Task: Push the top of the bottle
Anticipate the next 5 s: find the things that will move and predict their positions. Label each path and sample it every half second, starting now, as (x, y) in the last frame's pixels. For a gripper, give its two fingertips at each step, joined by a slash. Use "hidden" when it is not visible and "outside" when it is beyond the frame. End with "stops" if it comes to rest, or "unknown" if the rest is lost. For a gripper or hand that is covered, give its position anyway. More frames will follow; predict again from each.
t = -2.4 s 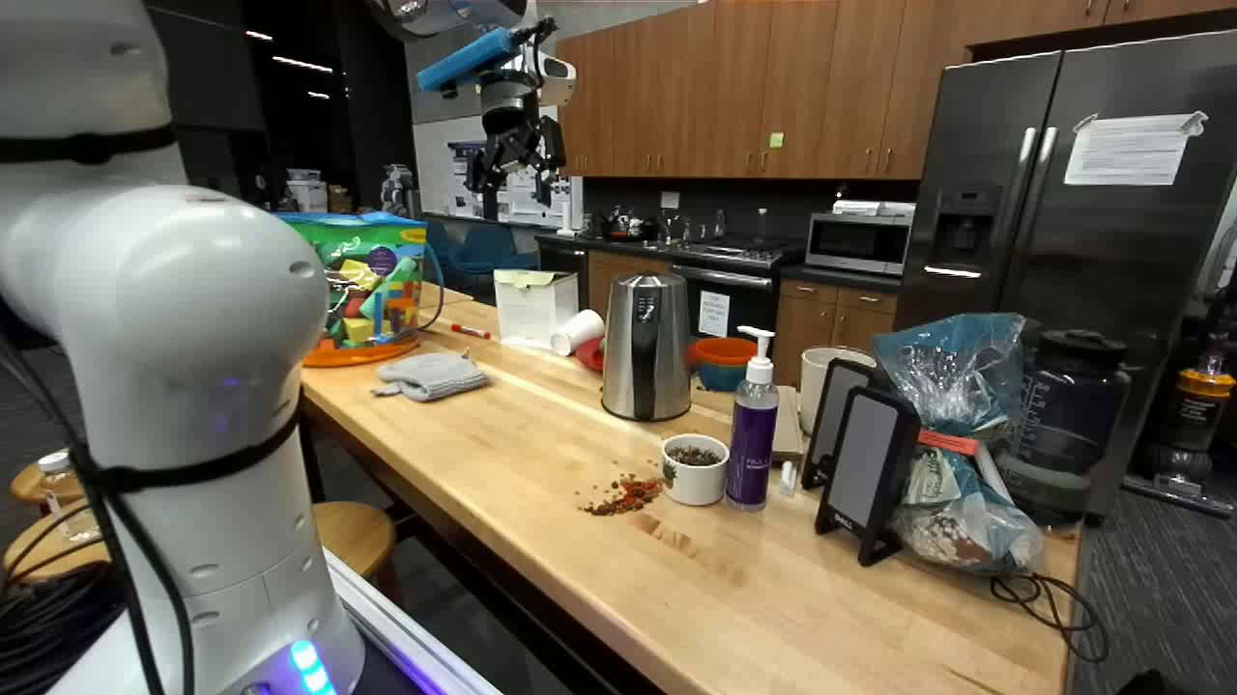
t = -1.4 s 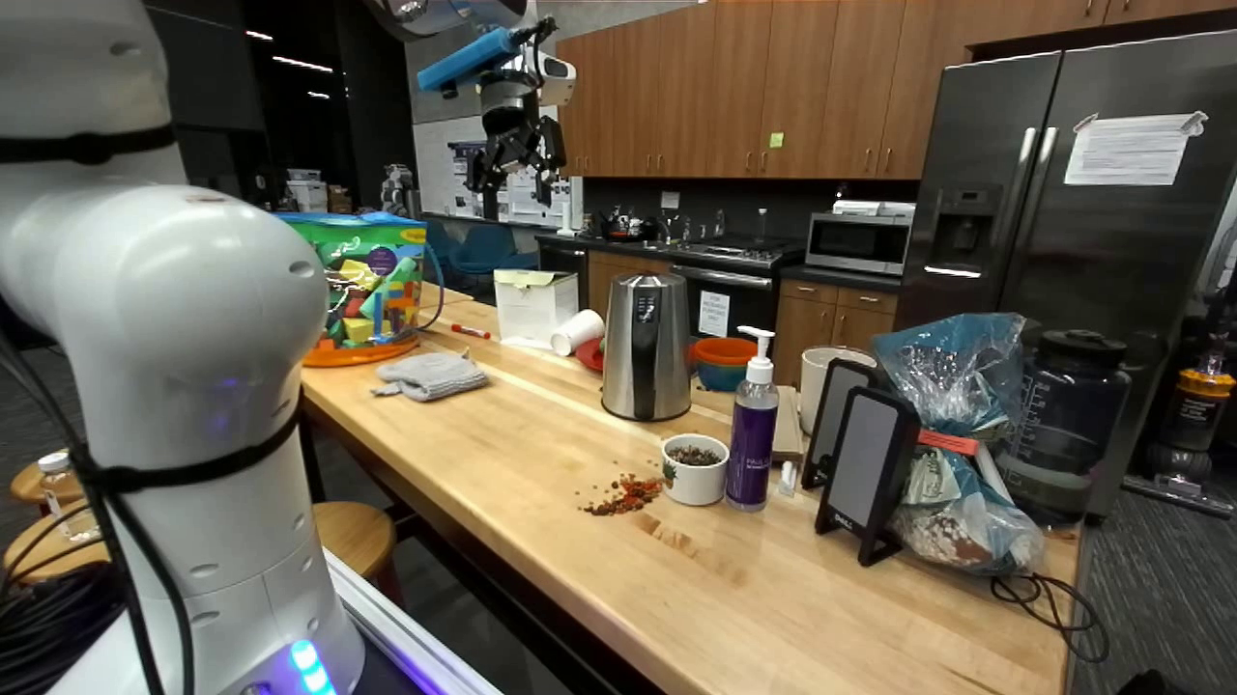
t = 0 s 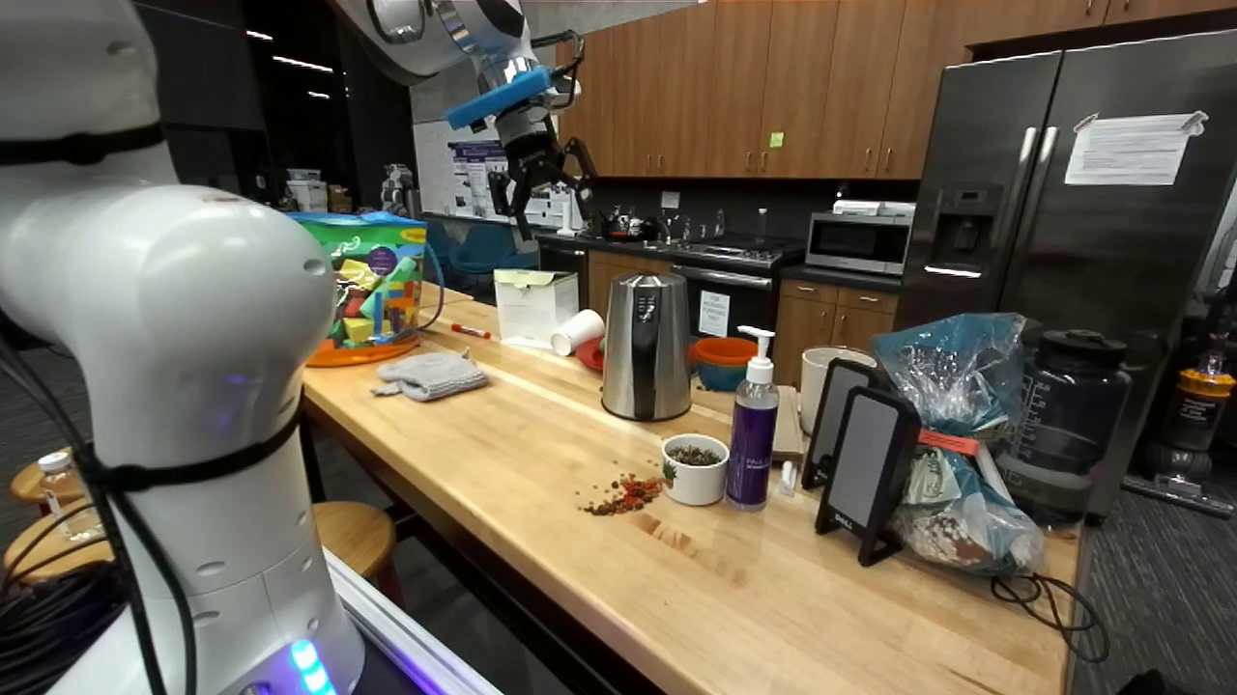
gripper: (585, 221)/(531, 241) (632, 258)/(570, 272) (655, 269)/(588, 284) (653, 267)/(587, 283) (682, 272)/(618, 290) (696, 308)/(633, 316) (705, 315)/(647, 324) (730, 324)/(680, 344) (750, 344)/(704, 368) (772, 358)/(730, 387) (781, 361)/(739, 391)

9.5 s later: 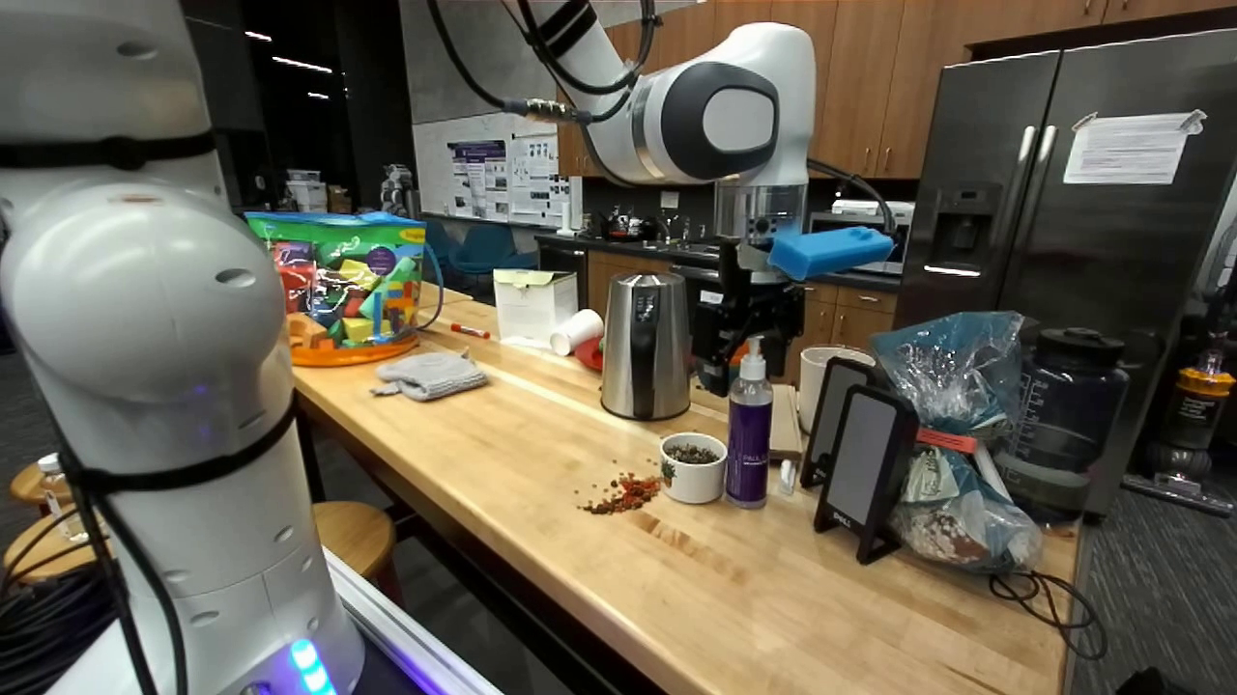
gripper: (773, 376)/(722, 395) (774, 377)/(722, 396) (769, 378)/(718, 396) (765, 380)/(714, 397) (764, 381)/(712, 397) (771, 382)/(717, 399) (772, 365)/(713, 385) (777, 351)/(716, 371) (791, 314)/(726, 338) (784, 271)/(716, 301) (741, 229)/(678, 266)

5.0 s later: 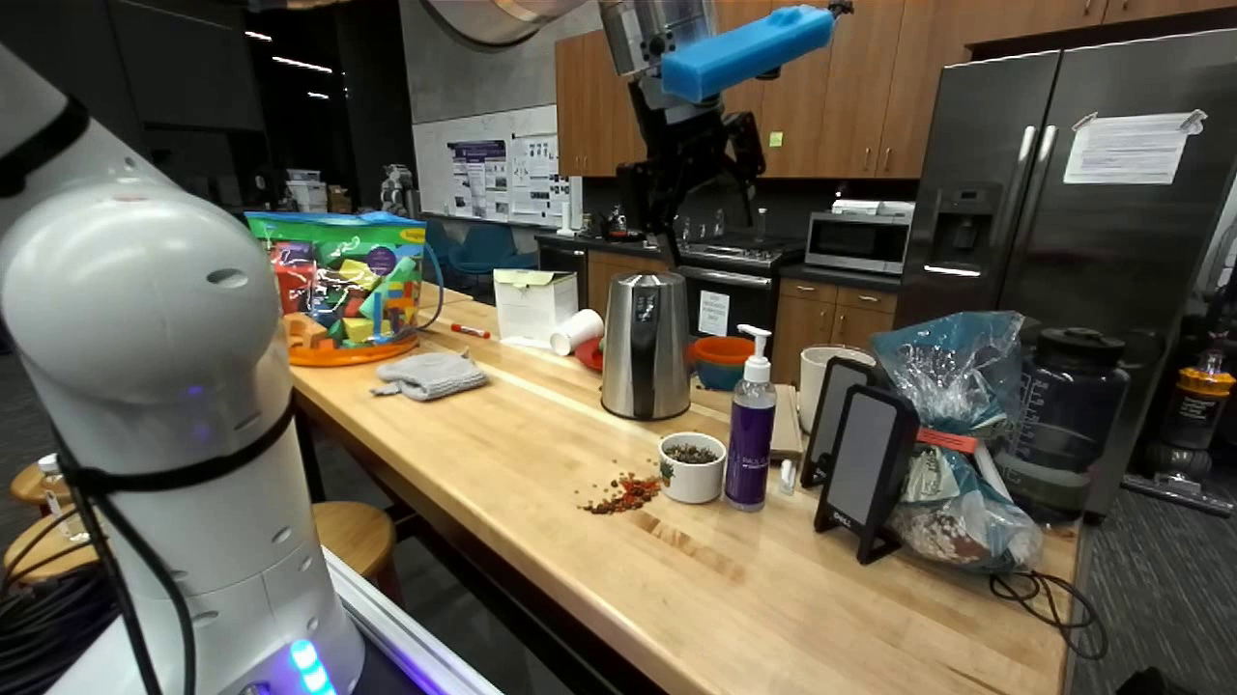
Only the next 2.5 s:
gripper: (741, 229)/(678, 266) (687, 215)/(634, 252) (675, 198)/(627, 242) stops

